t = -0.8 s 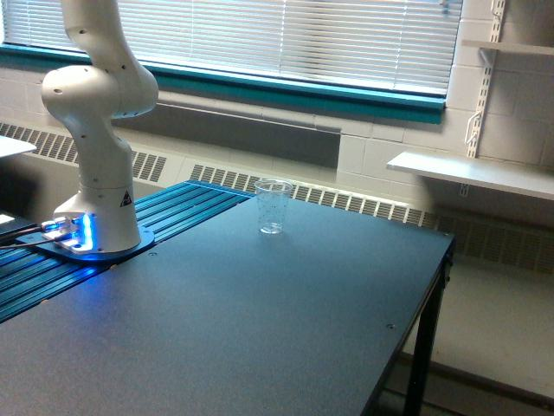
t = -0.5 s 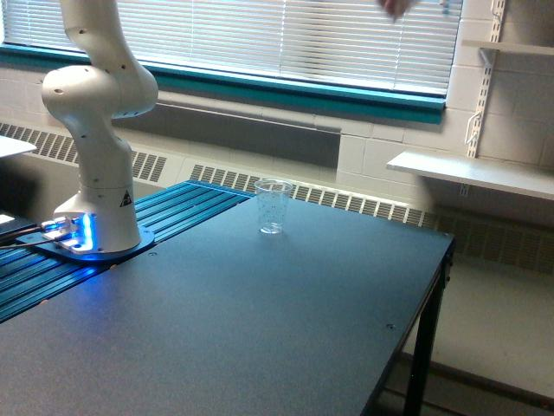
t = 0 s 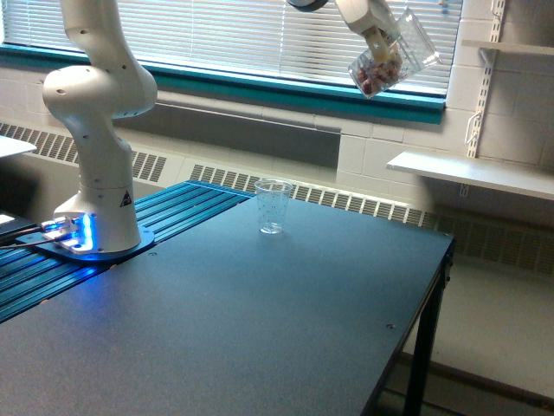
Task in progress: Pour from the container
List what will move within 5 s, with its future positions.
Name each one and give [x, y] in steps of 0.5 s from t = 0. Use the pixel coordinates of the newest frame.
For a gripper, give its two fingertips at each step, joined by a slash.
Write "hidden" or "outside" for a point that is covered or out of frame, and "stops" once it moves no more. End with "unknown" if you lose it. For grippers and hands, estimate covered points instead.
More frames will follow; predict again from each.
clear plastic cup: [393, 55] [387, 56] [375, 69] [353, 83] [325, 96] [297, 102] [279, 118] [261, 132] [251, 144] [244, 153] [240, 162]
small reddish pieces: [379, 74] [374, 71] [362, 82] [341, 93] [314, 103] [287, 109] [268, 125] [252, 137] [241, 147] [234, 156] [229, 163]
gripper: [388, 60]/[390, 60] [386, 59]/[386, 59] [374, 71]/[375, 71] [358, 84]/[359, 84] [325, 97]/[325, 96] [299, 102]/[300, 101] [280, 118]/[280, 118] [262, 132]/[263, 131] [252, 143]/[253, 142] [245, 152]/[246, 152] [239, 161]/[239, 160]

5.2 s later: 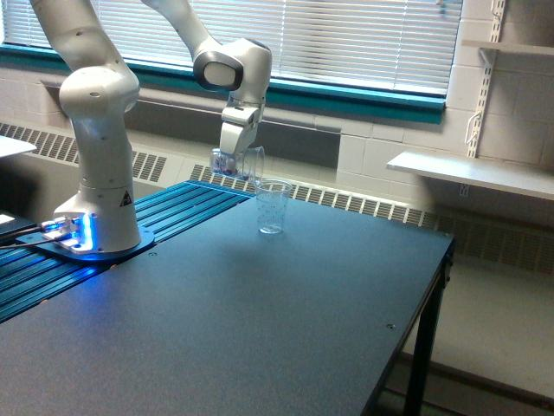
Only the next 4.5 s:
clear plastic cup: [238, 165] [243, 160] [247, 159] [252, 155] [250, 157] [250, 158] [248, 158] [250, 159] [253, 158] [255, 158]
small reddish pieces: [228, 166] [233, 161] [237, 160] [245, 159] [244, 161] [244, 162] [243, 163] [249, 167] [267, 189] [277, 222]
gripper: [237, 163]/[238, 163] [243, 159]/[244, 158] [246, 158]/[247, 157] [250, 154]/[251, 154] [249, 156]/[250, 155] [248, 156]/[249, 155] [246, 156]/[247, 155] [248, 157]/[249, 156] [250, 158]/[252, 157] [253, 156]/[255, 155]

